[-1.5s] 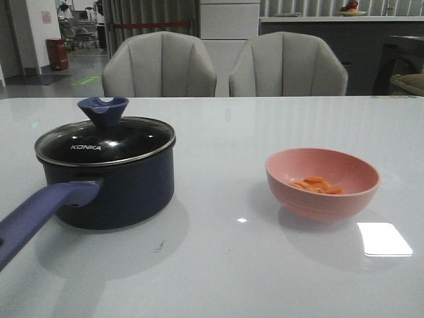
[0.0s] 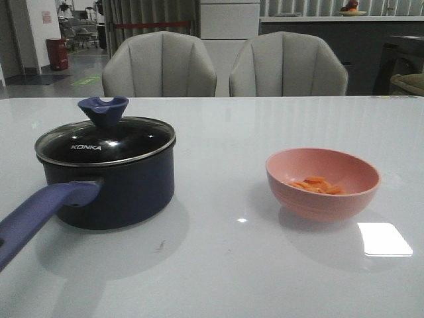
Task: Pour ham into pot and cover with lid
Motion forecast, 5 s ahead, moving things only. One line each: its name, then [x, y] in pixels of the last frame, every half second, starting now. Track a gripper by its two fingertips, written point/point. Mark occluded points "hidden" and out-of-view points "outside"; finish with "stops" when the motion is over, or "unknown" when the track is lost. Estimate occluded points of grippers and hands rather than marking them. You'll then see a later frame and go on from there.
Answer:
glass lid with blue knob: [105, 136] [105, 136] [105, 136] [105, 136] [105, 136] [105, 136] [105, 136] [105, 136] [106, 132] [108, 123] [87, 107]
left gripper: outside outside outside outside [0, 25]/[57, 26] [55, 66]/[116, 67] [73, 93]/[135, 94] [75, 109]/[138, 110] [75, 111]/[136, 113] [80, 104]/[137, 105] [83, 99]/[138, 99]

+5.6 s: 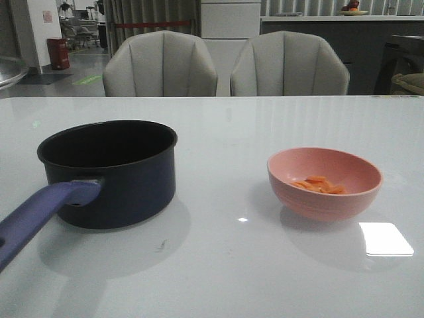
glass lid with blue knob: [9, 72] [6, 158] [9, 192] stops

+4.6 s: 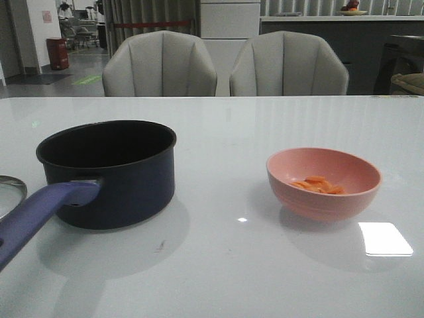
pink bowl: [323, 184] [323, 184] [323, 184] [323, 184] [323, 184] [321, 181] [269, 123] [165, 59] [87, 62] stops
orange ham slices: [317, 187] [317, 187] [317, 187] [317, 187] [317, 187] [315, 185] [263, 128] [164, 69] [93, 86] [99, 104] [104, 122]
right gripper: outside outside outside outside outside [354, 185]/[375, 186] [304, 125]/[320, 126] [204, 59]/[218, 60] [128, 60]/[141, 61] [121, 78]/[133, 79] [114, 95]/[125, 98]

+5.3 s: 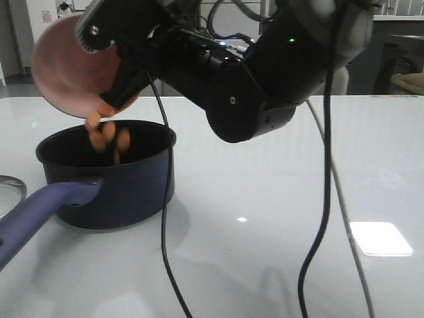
pink bowl: [87, 66] [83, 60] [119, 54] [237, 75] [319, 134] [316, 175] stops
right gripper: [110, 105]/[121, 108] [112, 82]/[126, 85] [160, 49]/[176, 51] [270, 70]/[286, 71] [352, 132]/[369, 132] [342, 161]/[368, 161] outside outside outside outside outside

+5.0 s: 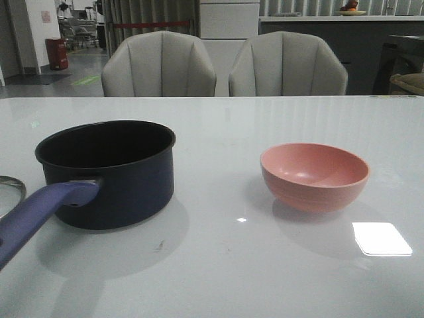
glass lid with blue knob: [9, 195] [9, 195] [9, 195] [9, 195] [9, 195] [9, 195] [9, 195] [11, 194] [12, 189] [11, 182] [10, 164]

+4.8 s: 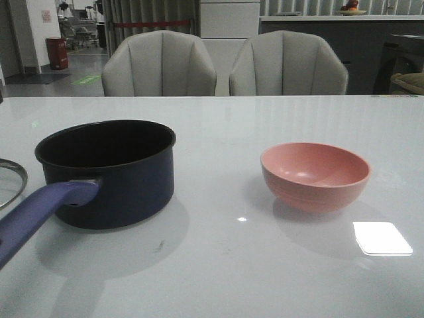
glass lid with blue knob: [10, 182] [11, 130] [19, 92] [49, 105] [80, 119] [97, 126] [98, 127] [101, 133] [103, 136] stops
left gripper: outside outside outside outside outside [70, 103]/[122, 100] [71, 105]/[124, 101] [76, 106]/[129, 102] [76, 90]/[131, 88] [56, 41]/[113, 38] outside

